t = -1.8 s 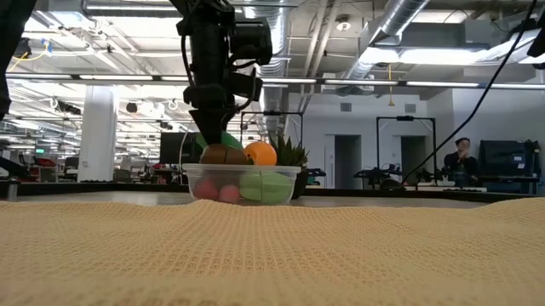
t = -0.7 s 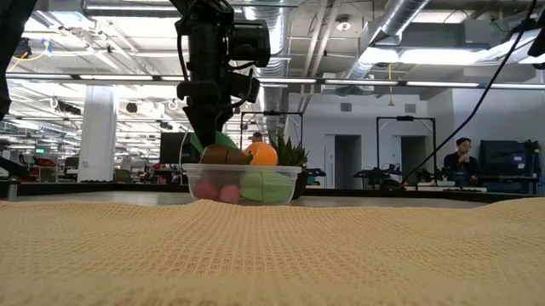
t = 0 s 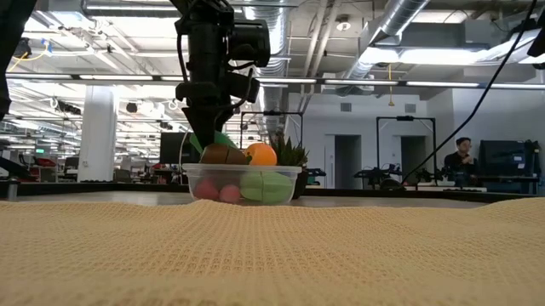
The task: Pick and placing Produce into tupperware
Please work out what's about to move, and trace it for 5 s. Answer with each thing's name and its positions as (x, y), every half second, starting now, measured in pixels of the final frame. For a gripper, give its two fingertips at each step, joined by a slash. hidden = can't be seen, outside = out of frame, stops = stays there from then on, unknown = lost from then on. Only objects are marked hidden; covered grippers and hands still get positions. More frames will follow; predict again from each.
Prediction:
robot's left gripper: (213, 154)/(208, 154) (215, 153)/(206, 155) (204, 152)/(194, 153) (177, 150)/(162, 150) (117, 159)/(103, 151) (51, 156)/(31, 149) (158, 35)/outside (160, 14)/outside (163, 40)/outside (165, 53)/(165, 16) (164, 53)/(163, 14)
robot's right gripper: outside/(534, 53) outside/(534, 53) (543, 25)/(534, 53) (543, 26)/(534, 53) outside/(539, 57) (542, 48)/(534, 66) (533, 69)/(528, 85) outside outside outside outside

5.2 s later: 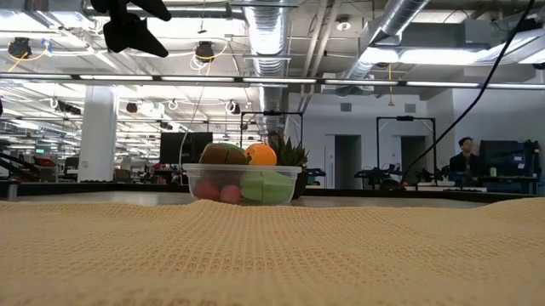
small pink toy fruit: hidden hidden hidden hidden hidden hidden hidden hidden (368, 87) (338, 107) (308, 127)
robot's left gripper: (167, 54)/(168, 21) (179, 46)/(183, 16) (175, 48)/(179, 15) (175, 49)/(179, 15) (175, 49)/(180, 16) (174, 50)/(180, 17) (174, 50)/(180, 19) (174, 50)/(180, 19) (174, 50)/(180, 20) stops
robot's right gripper: outside outside outside outside outside outside outside (454, 104)/(454, 113) (365, 90)/(369, 97) (321, 103)/(326, 109) (292, 139)/(297, 144)

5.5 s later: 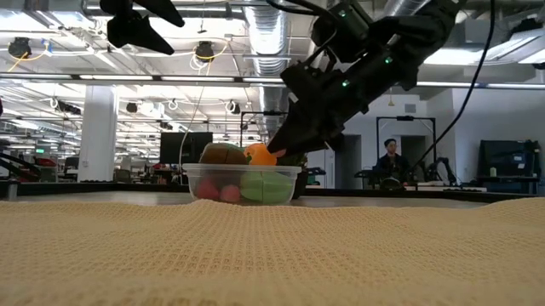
small pink toy fruit: (278, 148) (280, 152) (283, 165) (284, 173) stops
robot's left gripper: (174, 52)/(183, 26) (171, 56)/(179, 32) (171, 56)/(180, 32) (171, 56)/(182, 35) (169, 57)/(177, 45) (186, 36)/(192, 27) outside (154, 13)/outside (143, 26)/outside (149, 56)/(128, 26) (150, 71)/(134, 44)
robot's right gripper: (271, 150)/(277, 155) (273, 156)/(279, 160) (272, 156)/(282, 163) (270, 109)/(280, 121) (294, 58)/(301, 72) (307, 32)/(312, 50) outside/(347, 4) outside outside (429, 4)/(411, 31) (440, 29)/(420, 55)

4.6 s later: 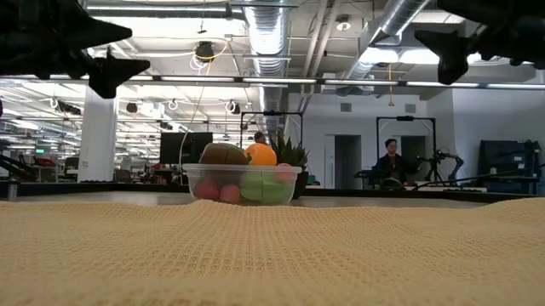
robot's left gripper: (149, 63)/(131, 34) (150, 74)/(135, 47) (150, 83)/(137, 59) (148, 80)/(129, 57) (146, 89)/(120, 65) (138, 72)/(98, 46) (144, 74)/(115, 47) stops
robot's right gripper: (433, 6)/(413, 34) (439, 45)/(420, 70) (431, 85)/(418, 102) stops

